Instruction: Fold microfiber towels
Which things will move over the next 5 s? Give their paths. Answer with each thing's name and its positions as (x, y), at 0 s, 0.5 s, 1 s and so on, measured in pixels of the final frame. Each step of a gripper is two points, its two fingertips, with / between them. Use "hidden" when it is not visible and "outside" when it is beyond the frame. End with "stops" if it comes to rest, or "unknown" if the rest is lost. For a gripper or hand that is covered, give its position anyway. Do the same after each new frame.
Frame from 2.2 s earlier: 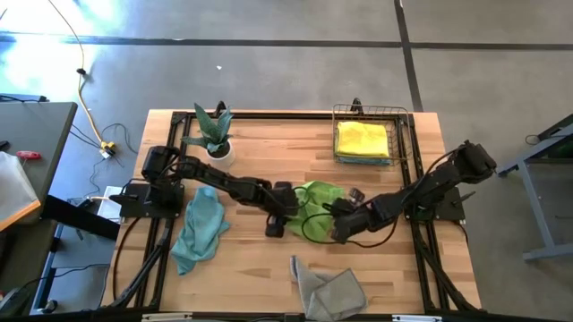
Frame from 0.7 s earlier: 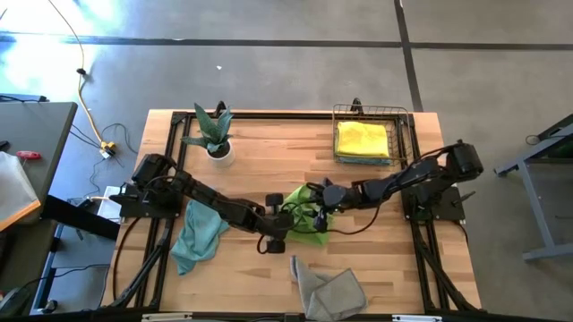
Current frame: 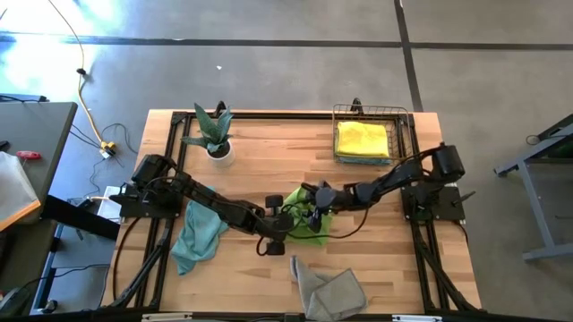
green microfiber towel: (307, 215) (307, 215) (309, 207) (311, 199) (314, 192) (320, 193) (325, 195) (323, 202) (322, 209) stops
robot's left gripper: (290, 225)/(290, 225) (291, 225)/(291, 225) (289, 217)/(289, 217) (280, 187)/(281, 187) (284, 213)/(284, 214) (298, 208)/(299, 213) (300, 183)/(303, 192) (310, 194)/(311, 204) (324, 190)/(325, 201) (324, 183)/(325, 195) (329, 179)/(331, 189)
robot's right gripper: (299, 213)/(302, 204) (301, 212)/(301, 212) (317, 203)/(317, 203) (330, 185)/(330, 185) (337, 157)/(337, 157) (331, 169)/(331, 169) (334, 190)/(334, 190) (349, 206)/(349, 206) (341, 191)/(341, 191) (330, 178)/(330, 178) (331, 180)/(331, 180)

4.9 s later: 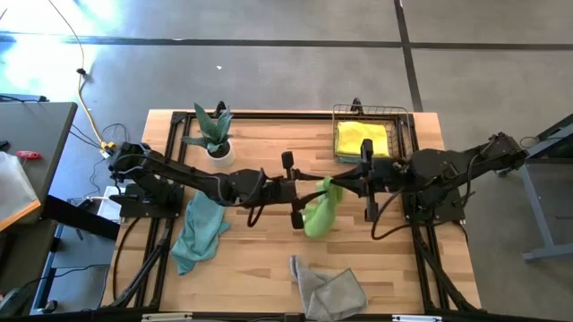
green microfiber towel: (322, 208) (326, 208) (326, 201) (327, 194) (322, 182) (328, 191) (327, 197) (322, 199) (327, 198) (328, 208) (322, 194)
robot's left gripper: (327, 177)/(328, 188) (325, 179)/(328, 188) (311, 174)/(315, 182) (313, 193)/(316, 201) (313, 191)/(316, 199) (313, 193)/(316, 202) (317, 183)/(321, 192) (324, 184)/(328, 193) (320, 185)/(324, 193) (327, 206)/(329, 216) (312, 180)/(317, 187)
robot's right gripper: (331, 179)/(331, 179) (331, 179)/(331, 179) (331, 182)/(331, 182) (333, 159)/(333, 159) (334, 156)/(334, 156) (334, 155)/(334, 155) (331, 165)/(331, 165) stops

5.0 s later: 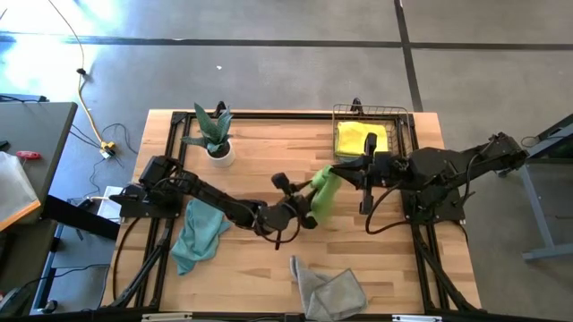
green microfiber towel: (322, 194) (322, 196) (313, 182) (304, 168) (296, 155) (293, 143) (285, 137) (284, 161) (288, 184) (288, 180) (289, 176)
robot's left gripper: (312, 180)/(317, 187) (312, 184)/(312, 184) (304, 179)/(304, 179) (286, 163)/(286, 163) (269, 131)/(269, 131) (269, 121)/(269, 121) (257, 101)/(257, 101) (272, 192)/(272, 192) (272, 218)/(272, 218) (268, 195)/(268, 195) (266, 180)/(266, 180)
robot's right gripper: (331, 169)/(331, 169) (330, 173)/(330, 173) (333, 181)/(333, 181) (336, 170)/(336, 170) (327, 135)/(327, 135) (316, 119)/(316, 119) (313, 103)/(313, 103) (317, 185)/(317, 185) (318, 204)/(318, 204) (312, 184)/(312, 184) (311, 165)/(311, 165)

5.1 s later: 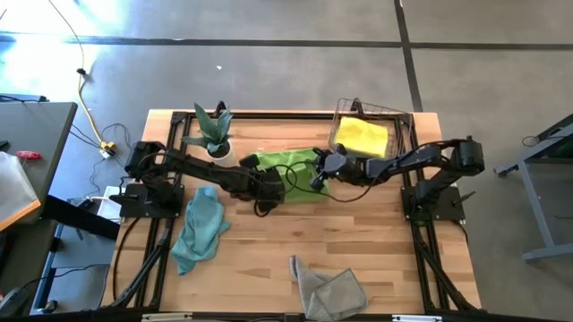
green microfiber towel: (289, 175) (287, 174) (287, 174) (286, 175) (285, 176) (284, 177) (283, 186) (282, 196) (281, 200) stops
robot's left gripper: (265, 177)/(265, 177) (260, 168)/(260, 168) (261, 168)/(261, 168) (262, 166)/(262, 166) (263, 167)/(263, 167) (262, 163)/(262, 163) (260, 162)/(261, 165) (259, 172)/(261, 177) (271, 213)/(271, 219) (267, 212)/(269, 216) (259, 213)/(261, 216)
robot's right gripper: (311, 163)/(311, 163) (311, 160)/(311, 159) (307, 162)/(311, 157) (306, 183)/(308, 178) (309, 183)/(313, 178) (308, 193)/(311, 187) (308, 195)/(311, 189) (309, 208)/(312, 203) (310, 213)/(312, 207) stops

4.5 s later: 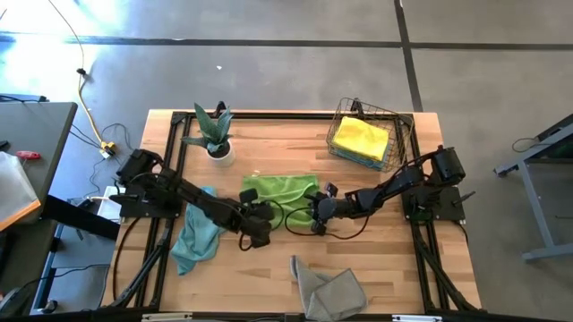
robot's left gripper: (267, 212)/(269, 216) (259, 213)/(261, 216) (259, 216)/(260, 219) (259, 216)/(260, 219) (259, 215)/(260, 219) (259, 215)/(260, 219) (259, 218)/(260, 221) stops
robot's right gripper: (308, 214)/(311, 208) (309, 215)/(310, 209) (302, 212)/(300, 205) (301, 204)/(300, 197) (302, 202)/(301, 195) (303, 196)/(303, 195) (303, 192)/(303, 192) (301, 185)/(301, 185) (296, 182)/(296, 182) (301, 176)/(302, 169) (313, 206)/(313, 198)

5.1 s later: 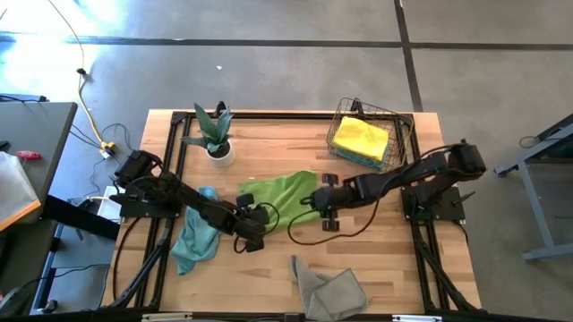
green microfiber towel: (279, 201) (280, 212) (281, 212) (281, 213) stops
robot's left gripper: (262, 222)/(262, 225) (264, 231)/(264, 235) (266, 228)/(266, 232) (268, 229)/(268, 232) (260, 247)/(259, 251) (256, 239)/(255, 243) (257, 238)/(257, 239) (254, 242)/(253, 252) (255, 234)/(255, 246) (251, 232)/(251, 235) (247, 224)/(247, 224)
robot's right gripper: (316, 211)/(316, 202) (320, 231)/(318, 224) (320, 236)/(320, 228) (318, 236)/(318, 228) (318, 232)/(318, 231) (317, 232)/(317, 232) (316, 232)/(316, 232) (316, 232)/(316, 232) (315, 233)/(315, 233) stops

